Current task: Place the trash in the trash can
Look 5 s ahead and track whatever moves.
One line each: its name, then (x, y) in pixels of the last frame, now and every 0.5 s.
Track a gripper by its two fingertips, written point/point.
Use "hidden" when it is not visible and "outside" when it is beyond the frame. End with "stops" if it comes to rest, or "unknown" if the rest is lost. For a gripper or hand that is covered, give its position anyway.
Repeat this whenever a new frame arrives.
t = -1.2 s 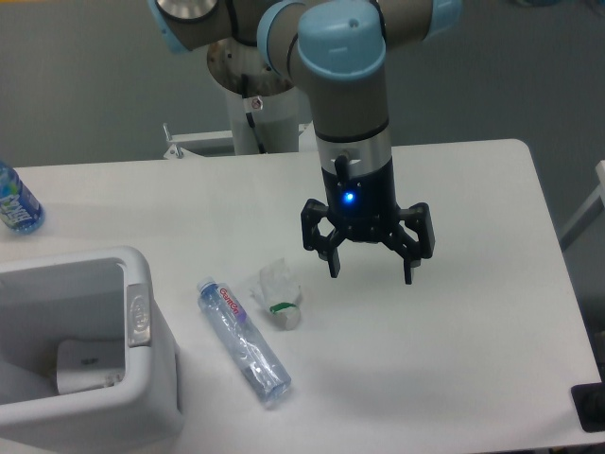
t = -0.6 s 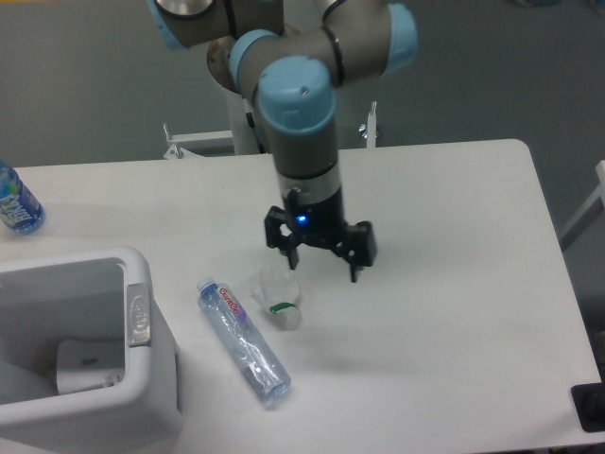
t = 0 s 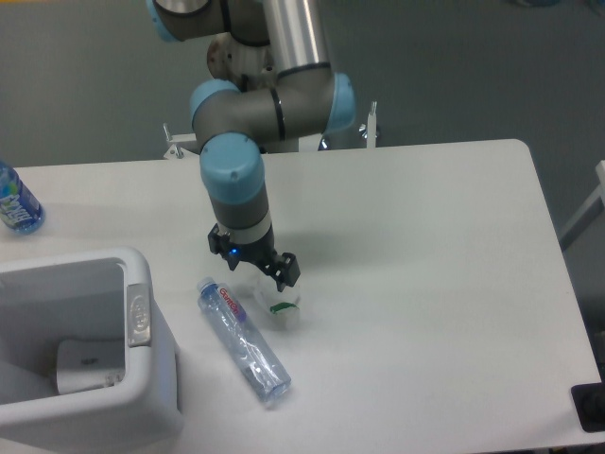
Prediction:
crumpled white plastic wrapper: (277, 294) (278, 298) (298, 307) (319, 306) (329, 299) (217, 310) (53, 319) (98, 374) stops
gripper: (282, 285)/(238, 266) (277, 294)/(237, 275) (281, 287)/(281, 287) (313, 277)/(313, 277) (332, 259)/(332, 259) (198, 276)/(198, 276) (65, 275)/(8, 253) (95, 288)/(7, 258) (263, 324)/(187, 324) (318, 362)/(260, 376) (308, 367)/(255, 381)

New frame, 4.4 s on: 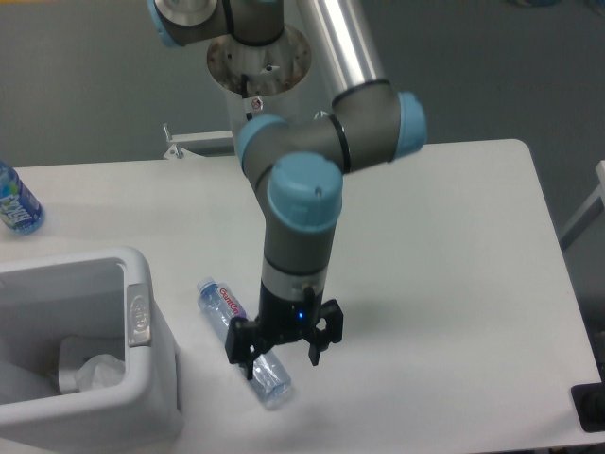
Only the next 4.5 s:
clear plastic bottle: (244, 342) (244, 342) (243, 342) (243, 341) (258, 338) (277, 337) (295, 347) (252, 350) (114, 329) (43, 354)
gripper: (315, 360)/(256, 374) (311, 366)/(259, 380) (293, 371)/(242, 384) (291, 372)/(248, 383) (287, 372)/(254, 380) (291, 375)/(259, 384) (374, 383)/(330, 398) (308, 390)/(246, 395) (129, 358)/(52, 349) (15, 391)/outside

